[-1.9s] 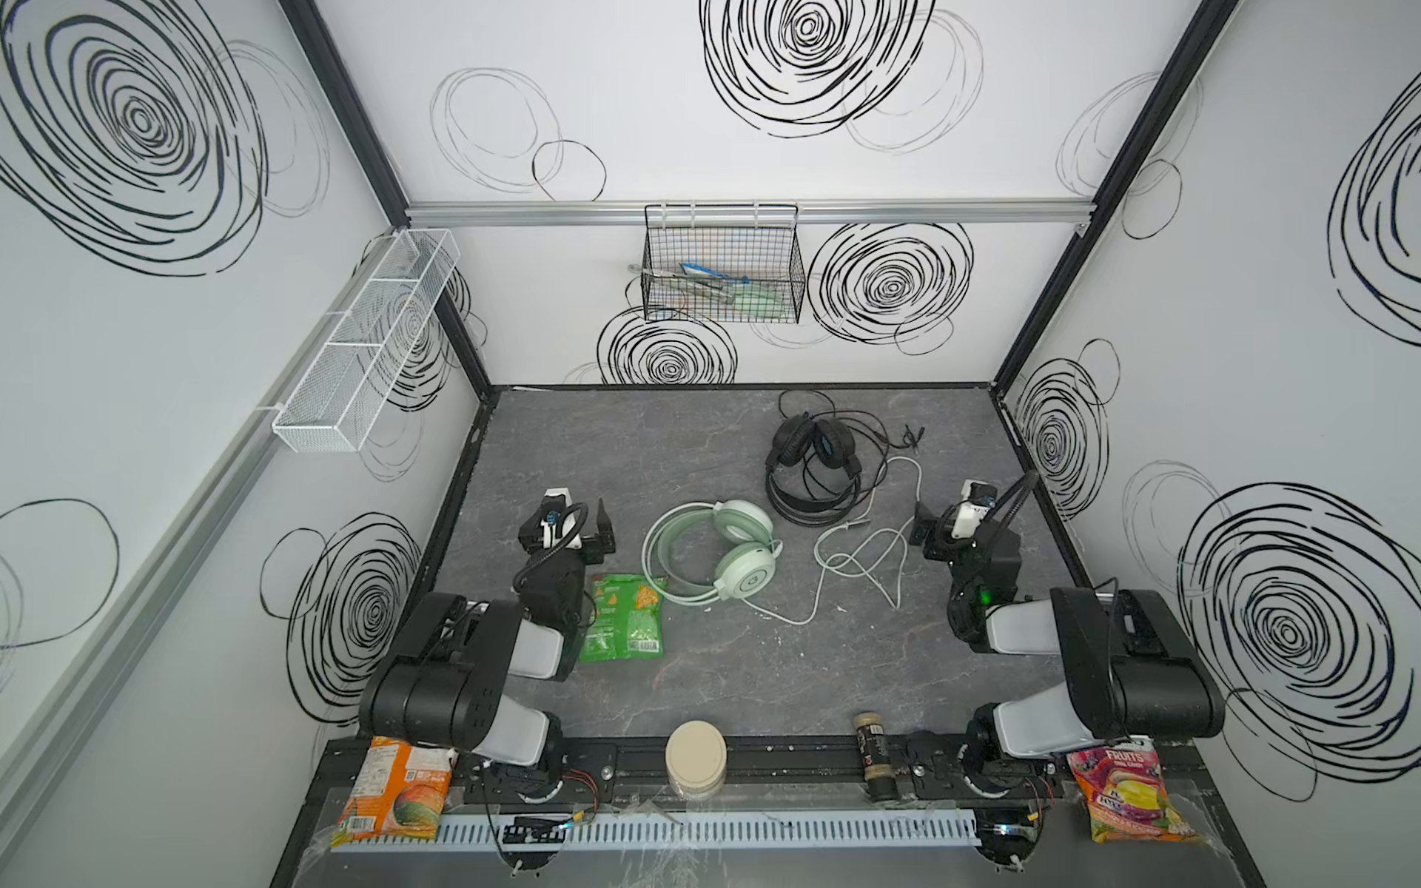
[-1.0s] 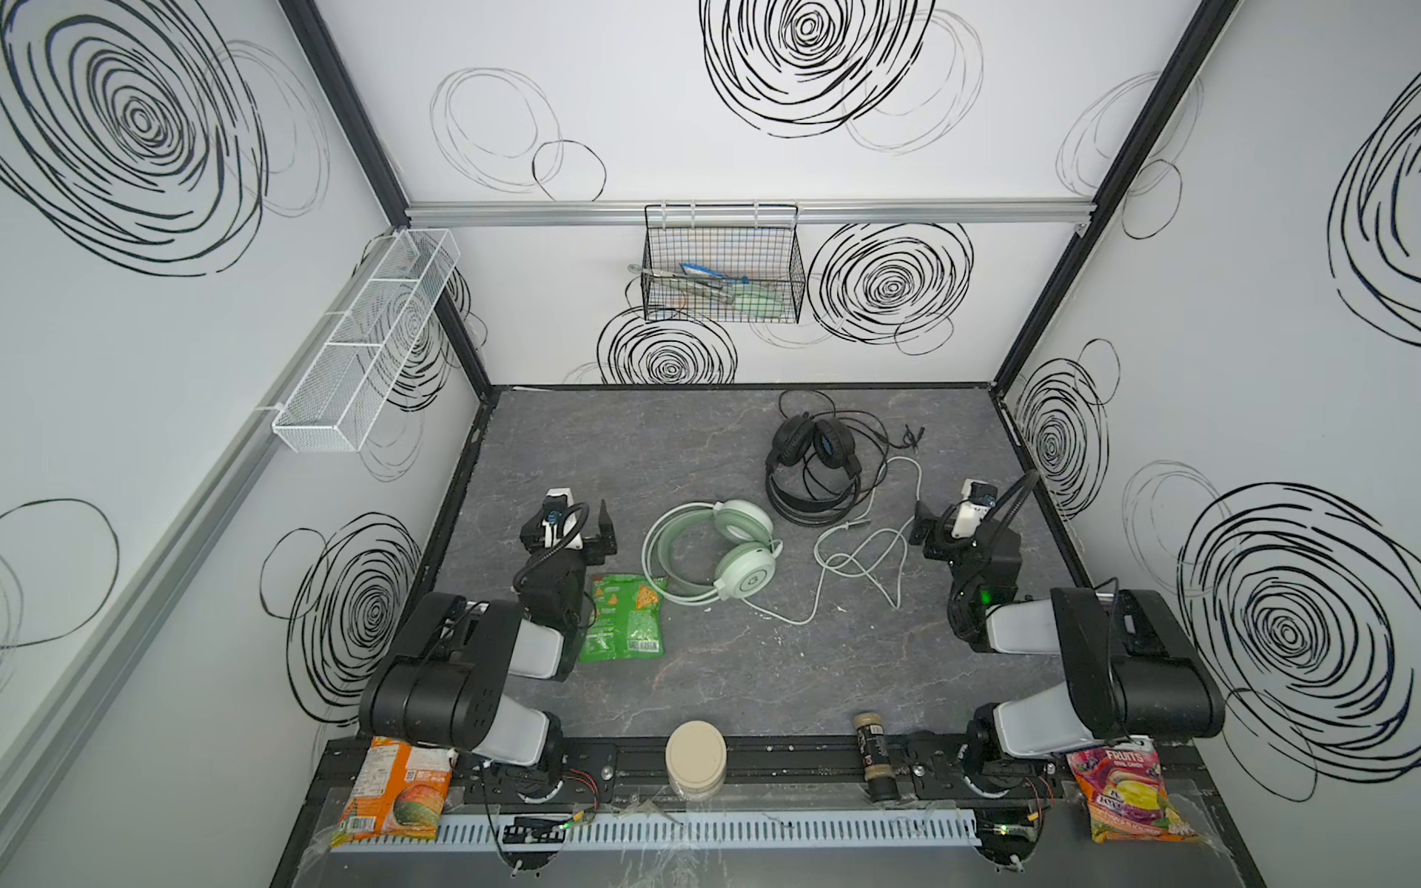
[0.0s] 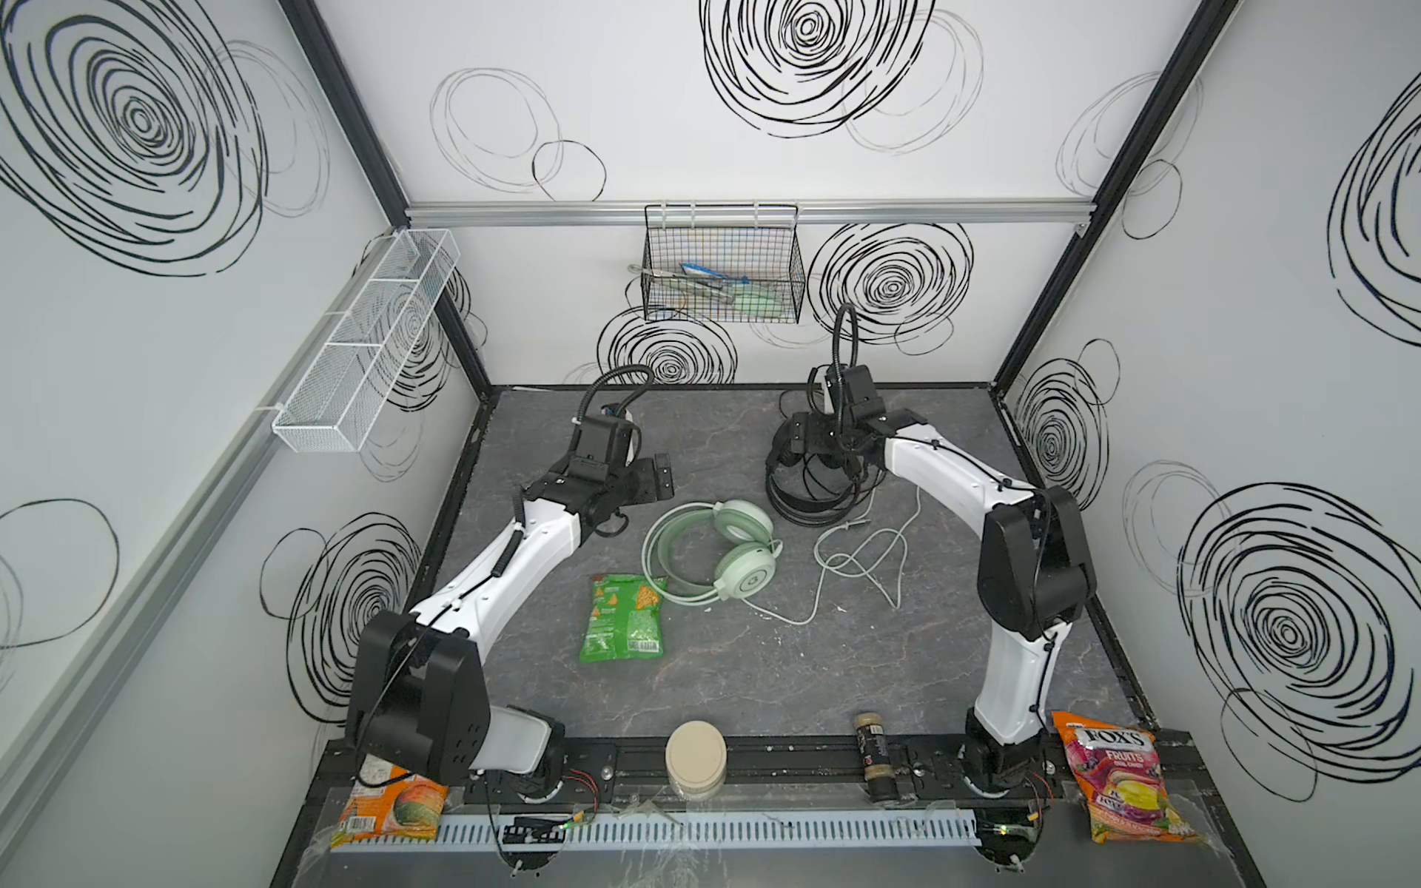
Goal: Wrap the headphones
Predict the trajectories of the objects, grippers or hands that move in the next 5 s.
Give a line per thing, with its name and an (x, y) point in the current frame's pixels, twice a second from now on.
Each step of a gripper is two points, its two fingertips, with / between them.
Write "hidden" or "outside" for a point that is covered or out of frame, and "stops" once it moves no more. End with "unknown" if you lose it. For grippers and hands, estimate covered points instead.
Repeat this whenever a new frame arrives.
mint green wired headphones: (719, 553) (719, 553) (719, 553) (719, 553) (723, 553) (739, 555) (721, 506) (697, 448) (703, 424) (711, 393) (705, 354)
robot's left gripper: (618, 481)/(669, 474) (626, 536)/(675, 530) (636, 568)/(686, 563) (653, 560)/(689, 557) (654, 560)/(694, 557) (672, 554)/(677, 554) (663, 482)/(667, 482) (607, 442)/(610, 441) (606, 421)/(610, 420) (621, 392)/(625, 391) (608, 357)/(612, 356)
robot's right gripper: (796, 432)/(843, 432) (775, 460)/(822, 450) (769, 460)/(817, 446) (774, 455)/(822, 440) (789, 444)/(839, 430) (800, 461)/(849, 449) (829, 467)/(869, 449) (850, 437)/(885, 421) (787, 495)/(808, 468) (773, 517)/(793, 489) (778, 525)/(801, 500)

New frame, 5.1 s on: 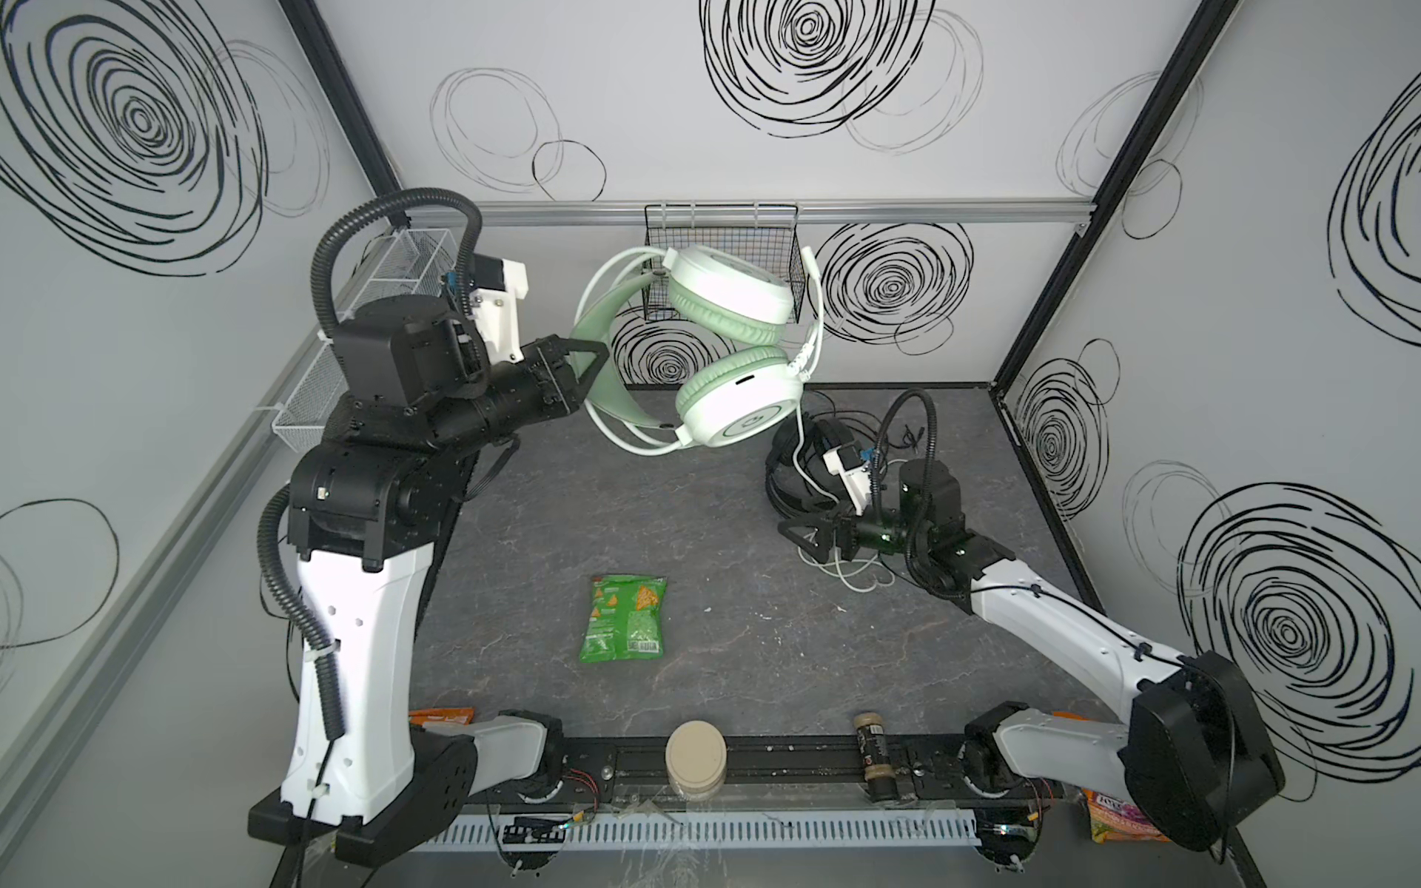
mint green wired headphones: (704, 349) (690, 324) (680, 351) (669, 378) (719, 476) (733, 527) (716, 535) (707, 512) (743, 533) (799, 637) (813, 631)
robot's left gripper: (604, 351)/(607, 350) (592, 337)/(595, 335) (582, 337)/(585, 336) (585, 396)/(587, 394) (651, 468)/(654, 468) (654, 510)/(657, 510) (634, 522)/(637, 521) (626, 495)/(629, 495) (657, 485)/(660, 487) (739, 535)/(742, 538) (757, 499)/(759, 502)
robot's right gripper: (781, 527)/(803, 503) (799, 527)/(814, 515) (819, 517)/(820, 516) (898, 380)/(899, 380) (857, 311)/(859, 311) (829, 271)/(831, 270) (831, 255)/(832, 254) (750, 272)/(752, 270) (739, 261)/(741, 259) (735, 269)/(737, 267) (764, 262)/(766, 260)

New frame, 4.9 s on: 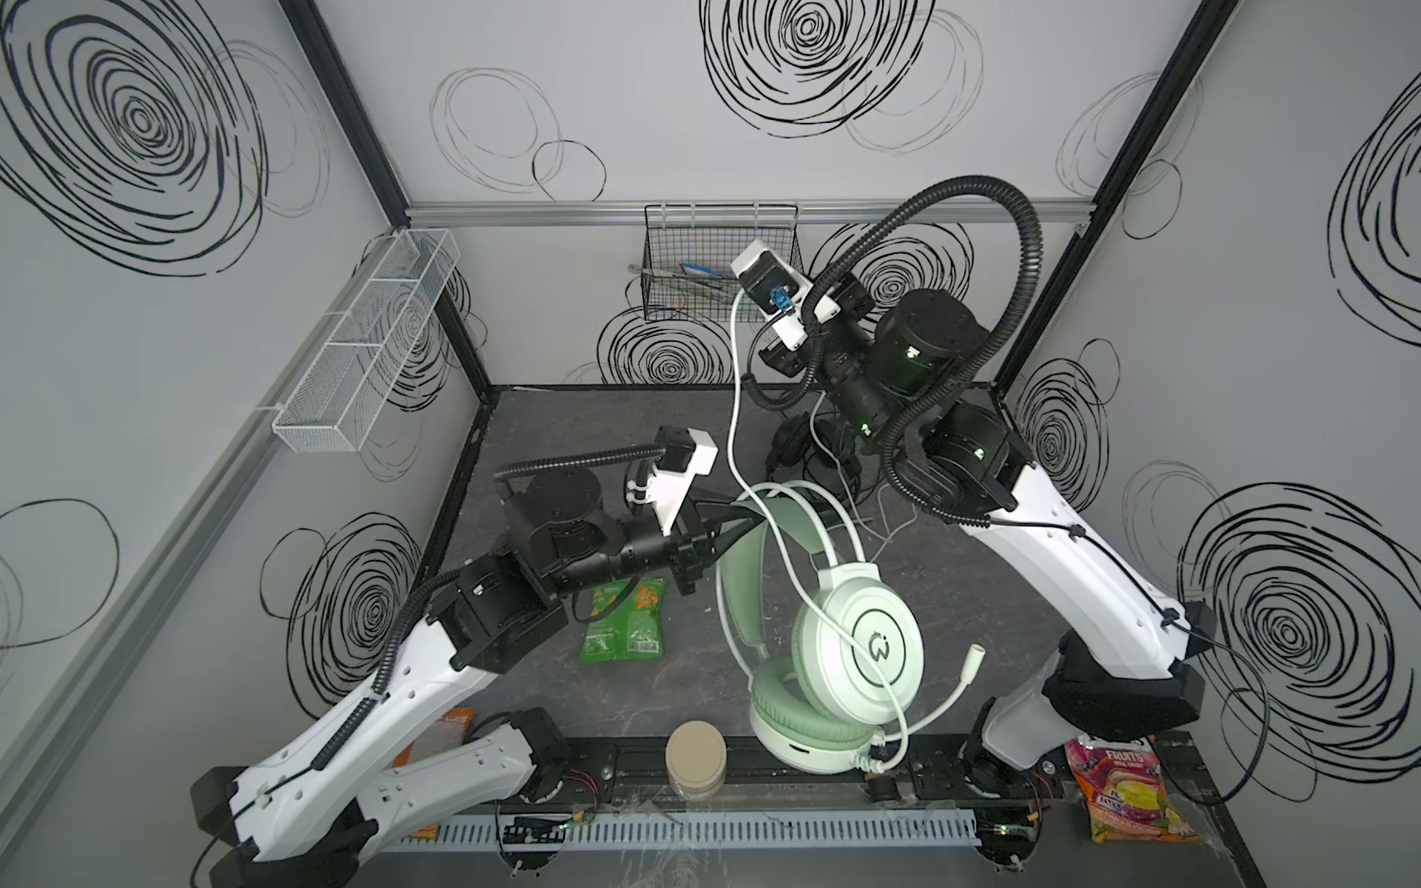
mint green wired headphones: (821, 642) (762, 564) (722, 458) (691, 373) (692, 372) (694, 371) (695, 372) (694, 382) (691, 390) (676, 364) (649, 284)
robot's left gripper: (761, 506)/(763, 510) (696, 431)/(698, 434) (634, 374)/(636, 375) (608, 362)/(610, 361) (595, 374)/(598, 373) (591, 385)/(594, 383) (607, 389)/(610, 387) (602, 396)/(605, 394) (596, 404)/(599, 403) (582, 374)/(586, 373) (553, 303)/(556, 301)
robot's right gripper: (760, 262)/(762, 260) (764, 287)/(766, 285) (763, 310)/(765, 309) (752, 377)/(753, 375) (740, 421)/(742, 420) (739, 437)/(741, 436) (741, 445)/(742, 444) (721, 462)/(722, 461) (714, 473)/(714, 471) (723, 457)/(724, 455) (780, 422)/(781, 421)

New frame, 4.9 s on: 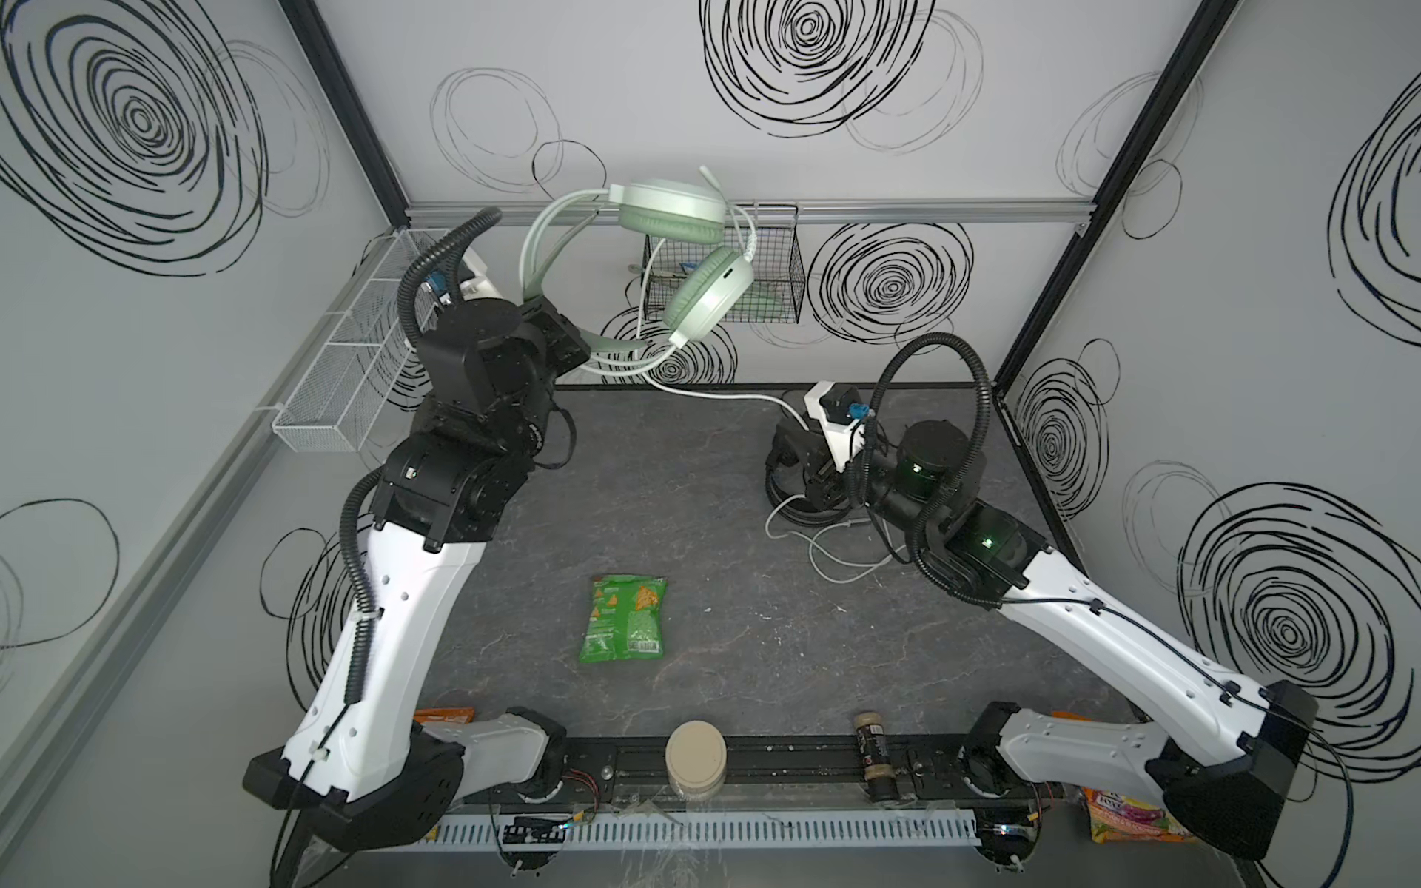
mint green wired headphones: (646, 275) (661, 318) (684, 379) (728, 477) (748, 518) (741, 510) (763, 561) (784, 613) (710, 525) (648, 430) (639, 315)
robot's left gripper: (542, 303)/(545, 301) (567, 326)/(570, 324) (622, 424)/(624, 422) (697, 460)/(699, 460) (668, 498)/(671, 498) (666, 479)/(669, 480) (739, 517)/(741, 519) (753, 484)/(754, 486) (692, 419)/(693, 421) (629, 364)/(629, 364) (579, 318)/(581, 317)
robot's right gripper: (778, 427)/(780, 425) (806, 393)/(807, 392) (893, 237)/(895, 236) (879, 219)/(881, 219) (798, 237)/(800, 236) (760, 209)/(762, 207) (756, 228)/(757, 226) (772, 246)/(773, 244) (779, 262)/(780, 261) (787, 294)/(788, 292) (771, 347)/(772, 346)

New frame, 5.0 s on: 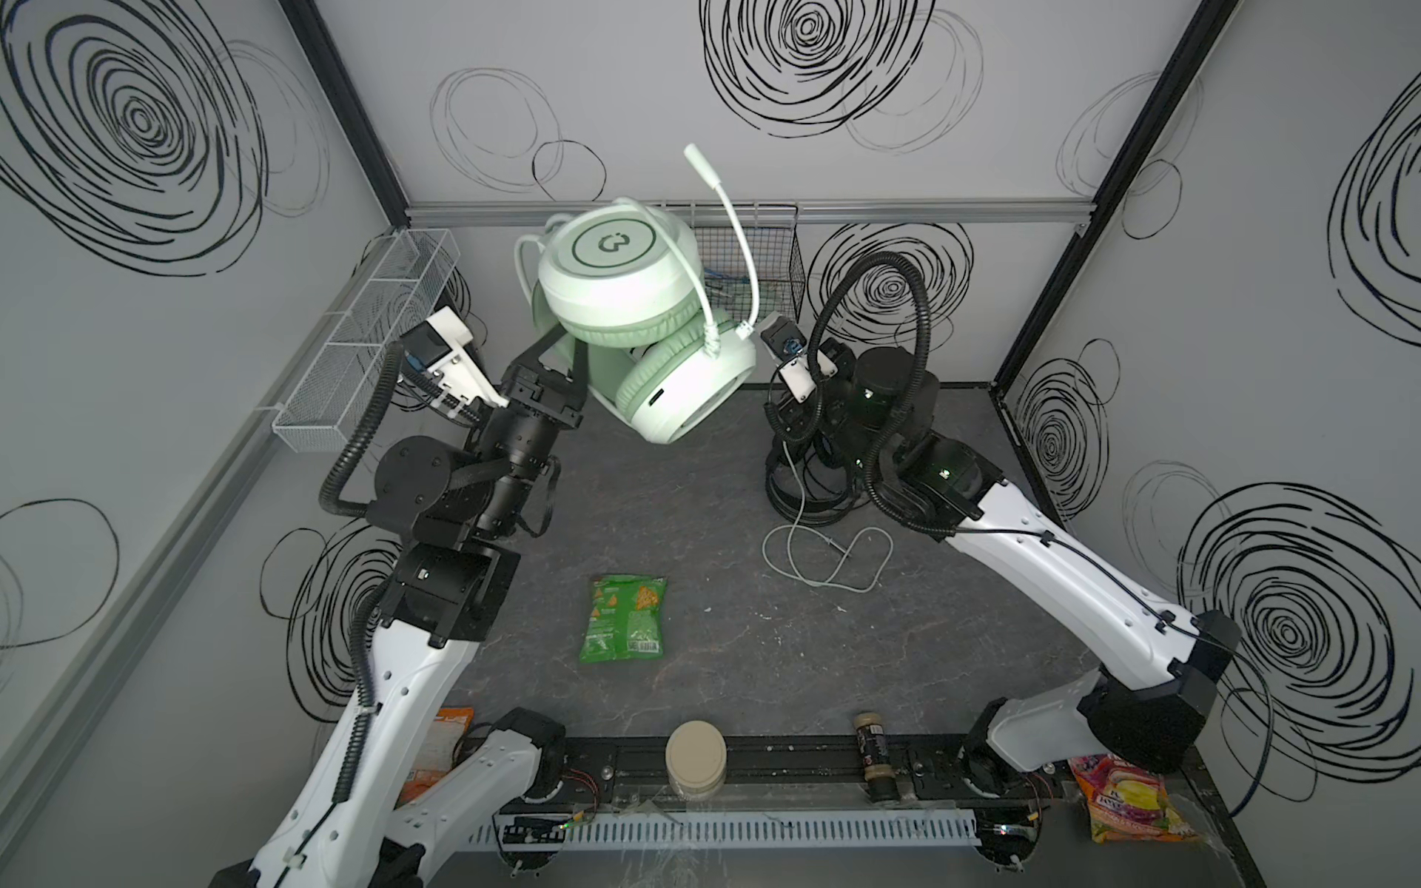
mint green wired headphones: (639, 315) (649, 324) (670, 366) (706, 459) (733, 530) (741, 546) (726, 519) (713, 506) (702, 506) (723, 509) (739, 500)
robot's left gripper: (579, 318)/(581, 317) (579, 355)/(582, 352) (565, 367)/(568, 365) (635, 437)/(638, 438) (664, 468)/(667, 470) (675, 477)/(678, 479) (650, 465)/(653, 466) (618, 456)/(622, 458) (622, 450)/(625, 452) (641, 451)/(645, 453) (649, 445)/(653, 447)
robot's right gripper: (771, 347)/(772, 346) (736, 401)/(737, 400) (714, 435)/(715, 434) (728, 393)/(729, 391) (764, 378)/(764, 377) (782, 372)/(783, 370) (797, 349)/(798, 348) (788, 357)/(789, 356) (782, 352)/(783, 351) (765, 324)/(765, 322) (778, 301)/(779, 299)

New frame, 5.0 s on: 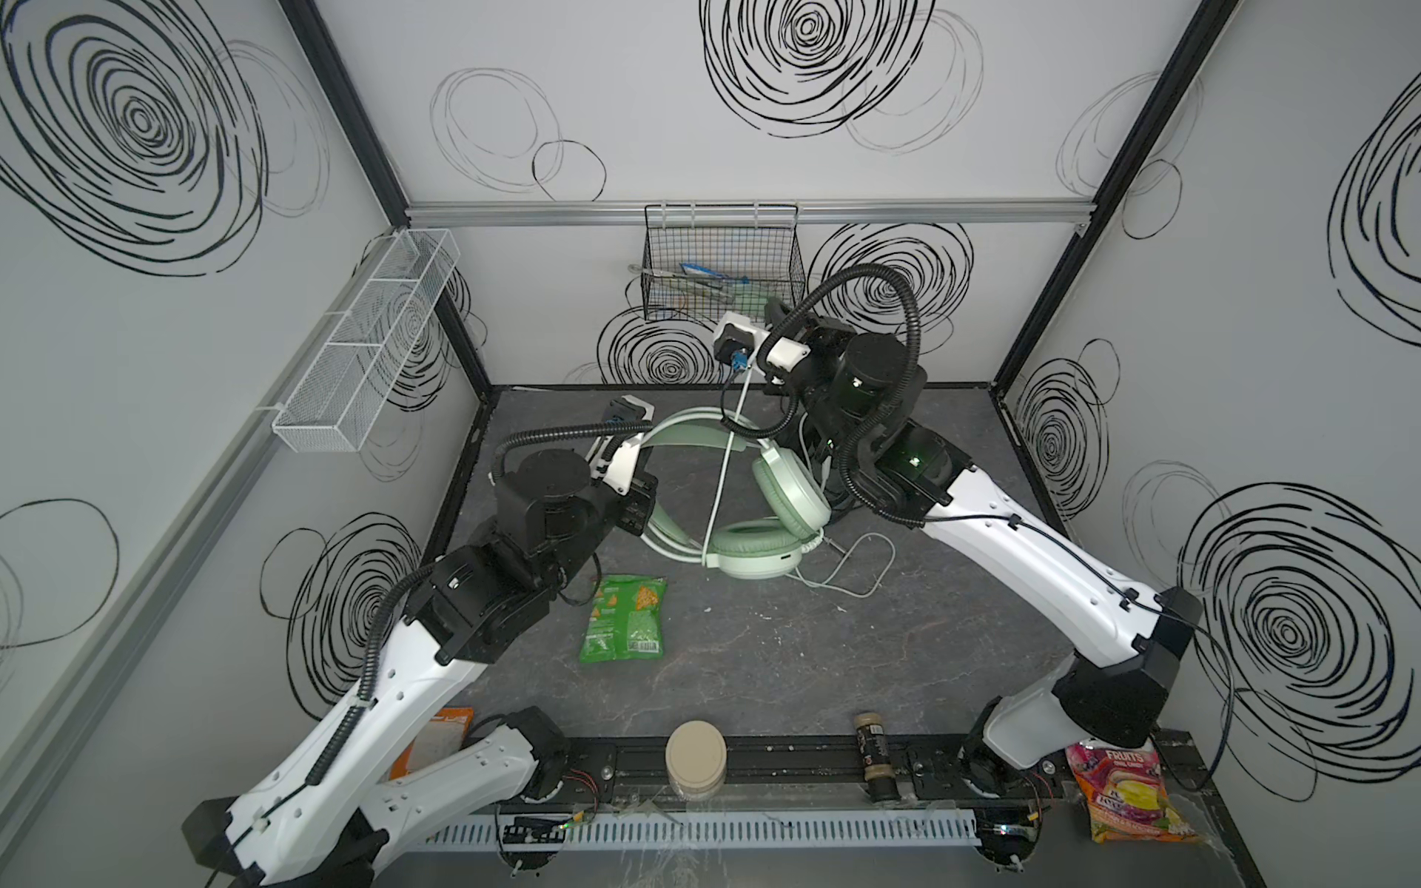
mint green wired headphones: (739, 499) (755, 519) (765, 509) (766, 473) (750, 417) (728, 382) (713, 357) (697, 324) (684, 296) (681, 292) (656, 309)
robot's left gripper: (649, 445)/(653, 447) (670, 451)/(673, 453) (686, 436)/(689, 438) (677, 403)/(680, 404) (657, 372)/(659, 373) (637, 359)/(639, 358) (625, 362)/(627, 360) (622, 342)/(624, 340) (619, 325)/(621, 323) (611, 309)/(613, 307) (556, 325)/(559, 323)
robot's right gripper: (778, 301)/(779, 299) (829, 297)/(837, 290) (892, 305)/(903, 299) (859, 341)/(864, 339) (822, 384)/(824, 383) (787, 425)/(788, 424) (741, 482)/(742, 481) (743, 518)/(746, 513) (733, 510)/(738, 500) (734, 510)/(734, 509) (728, 551)/(728, 550)

